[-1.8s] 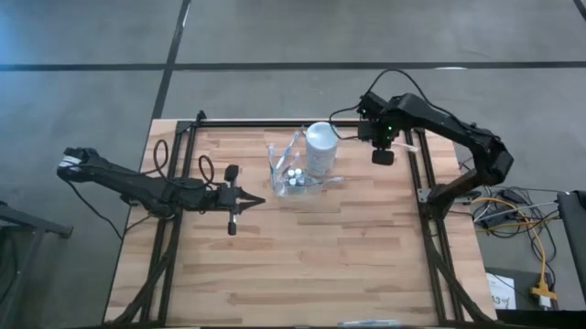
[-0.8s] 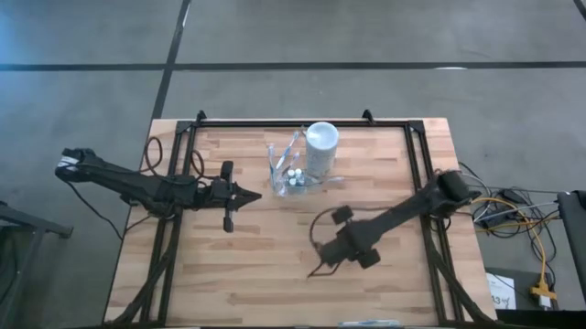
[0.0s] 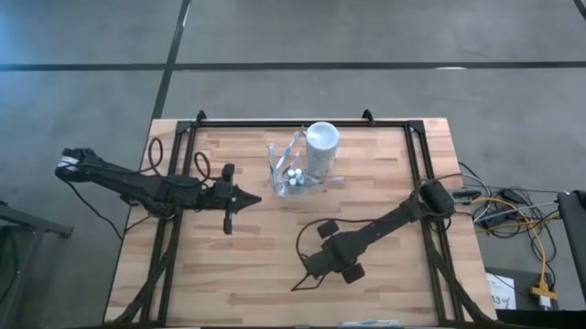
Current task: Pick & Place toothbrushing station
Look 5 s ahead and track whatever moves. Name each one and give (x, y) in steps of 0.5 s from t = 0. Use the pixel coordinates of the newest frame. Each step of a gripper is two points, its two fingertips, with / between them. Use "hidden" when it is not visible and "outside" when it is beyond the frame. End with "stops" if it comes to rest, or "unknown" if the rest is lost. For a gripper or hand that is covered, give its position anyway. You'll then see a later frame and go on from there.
wrapped orange toothbrush: hidden (351, 242) (351, 242) (351, 242) (351, 242) (351, 242) (351, 242) (352, 240) (353, 239) (349, 235) (311, 219)
robot's left gripper: (261, 199)/(261, 199) (261, 203)/(261, 204) (261, 207)/(260, 208) (280, 232)/(280, 233) (327, 247)/(327, 250) (338, 239)/(339, 251) (333, 246)/(334, 258) (331, 247)/(332, 256) (331, 244)/(331, 246) (320, 233)/(320, 234) (289, 212)/(289, 214)
robot's right gripper: (340, 255)/(336, 248) (325, 269)/(322, 259) (358, 259)/(357, 258) (367, 223)/(367, 222) (367, 223)/(367, 223) (368, 221)/(368, 221) (365, 220)/(365, 220) (365, 216)/(365, 216) (364, 217)/(364, 216) (366, 214)/(366, 214) (370, 211)/(369, 204)

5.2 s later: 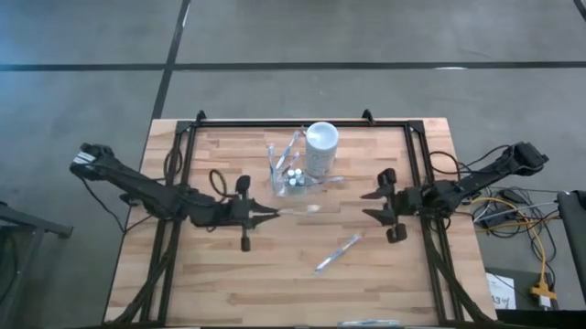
wrapped orange toothbrush: (292, 212) (284, 212) (269, 216) (265, 208) (271, 206) (281, 196) (290, 187) (306, 171) hidden (311, 172) (313, 173)
robot's left gripper: (281, 211)/(281, 213) (278, 210)/(278, 211) (278, 208)/(278, 210) (274, 203)/(274, 204) (277, 201)/(277, 202) (278, 199)/(279, 200) (262, 201)/(262, 210) (241, 212)/(239, 222) (244, 214)/(242, 224) (246, 209)/(244, 218) (246, 205)/(245, 215)
robot's right gripper: (362, 210)/(360, 199) (309, 208)/(308, 190) (280, 218)/(277, 199) (279, 216)/(276, 197) (277, 214)/(274, 198) (273, 203)/(272, 202) (288, 188)/(288, 188) (302, 171)/(302, 170) (308, 164)/(308, 164) (307, 166)/(308, 166) (306, 170)/(308, 165)

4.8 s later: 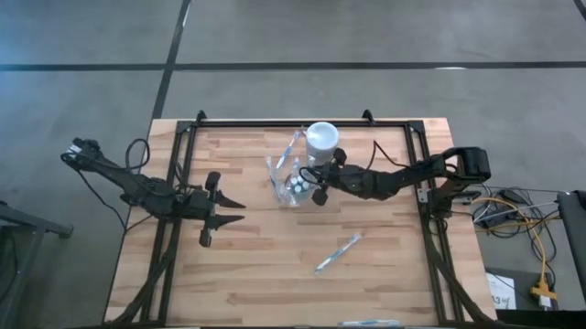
wrapped orange toothbrush: (311, 172) (316, 175) (317, 177) (317, 177) (317, 177) (317, 177) (316, 179) (318, 178) (320, 183) stops
robot's left gripper: (246, 208)/(244, 217) (247, 207)/(247, 216) (258, 212)/(258, 212) (263, 204)/(263, 204) (266, 200)/(266, 200) (266, 198)/(266, 198) (266, 193)/(266, 193) (273, 192)/(273, 192) (270, 187)/(270, 187) (271, 191)/(271, 191) (270, 193)/(271, 194)
robot's right gripper: (306, 169)/(307, 167) (307, 167)/(311, 159) (330, 194)/(331, 193) (343, 200)/(343, 200) (340, 190)/(340, 190) (332, 183)/(332, 183) (325, 181)/(325, 180) (321, 183)/(321, 183) (318, 196)/(318, 196) (320, 192)/(320, 192) (322, 192)/(322, 192)

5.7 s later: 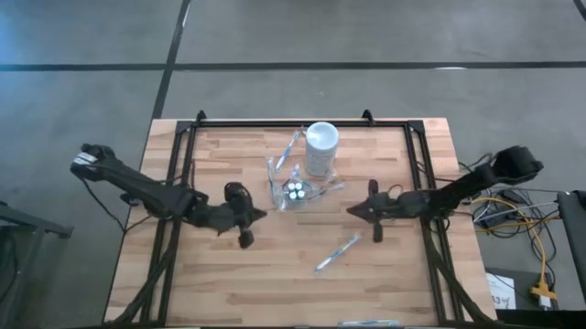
wrapped blue toothbrush: (337, 254) (337, 254) (337, 254) (337, 254) (337, 254) (312, 244) (287, 234) (265, 222) (260, 203) (263, 197) (265, 196)
robot's left gripper: (267, 214)/(267, 214) (299, 262)/(299, 262) (327, 260)/(328, 263) (330, 244)/(335, 261) (328, 247)/(331, 258) (323, 255)/(323, 255) (285, 244)/(285, 244) (258, 221)/(258, 221) (259, 203)/(259, 203) (262, 196)/(262, 196) (263, 196)/(263, 196)
robot's right gripper: (346, 211)/(346, 211) (352, 214)/(352, 214) (353, 214)/(353, 214) (353, 215)/(353, 215) (353, 215)/(353, 215) (353, 215)/(353, 215) (352, 215)/(352, 215) (335, 214)/(335, 212) (290, 200)/(291, 183) (265, 201)/(265, 181) (264, 198)/(264, 196)

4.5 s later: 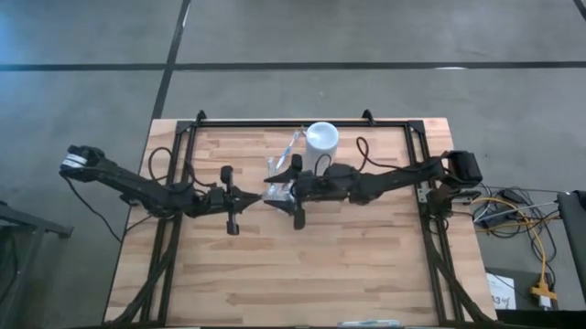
wrapped blue toothbrush: (264, 196) (265, 196) (275, 187) (278, 180) (276, 180) stops
robot's left gripper: (262, 196)/(262, 196) (263, 197)/(263, 197) (262, 200)/(262, 205) (245, 208)/(244, 214) (238, 205)/(237, 210) (239, 205)/(238, 211) (239, 206)/(238, 212) (243, 210)/(241, 215) (264, 215)/(264, 223) (277, 195)/(282, 217) (285, 190)/(289, 207)
robot's right gripper: (265, 200)/(265, 181) (264, 198)/(264, 196) (274, 186)/(274, 186) (272, 175)/(272, 175) (271, 177)/(271, 177) (271, 180)/(272, 180) (271, 182)/(273, 173) (285, 170)/(285, 166) (335, 202)/(335, 202) (345, 209)/(345, 209) (344, 209)/(344, 209)

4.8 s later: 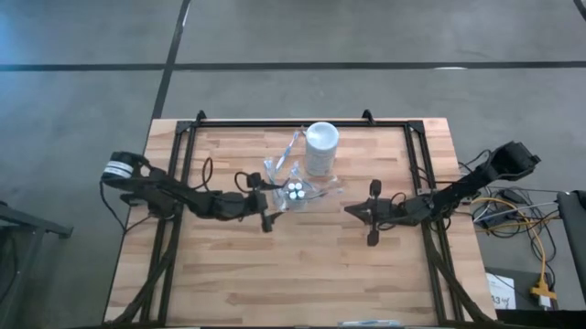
robot's left gripper: (285, 187)/(290, 209) (287, 196)/(288, 201) (283, 188)/(283, 189) (280, 182)/(281, 182) (279, 181)/(280, 184) (276, 180)/(281, 190) (259, 177)/(261, 188) (254, 185)/(254, 185) (246, 147)/(246, 147) (260, 136)/(260, 136) (277, 133)/(278, 135)
robot's right gripper: (344, 209)/(344, 209) (344, 209)/(344, 209) (344, 209)/(344, 209) (343, 209)/(343, 209) (343, 209)/(343, 209) (343, 210)/(343, 210) (342, 215)/(342, 215) (338, 218)/(338, 218) (347, 229)/(347, 229) (348, 212)/(348, 212) (348, 210)/(348, 210)

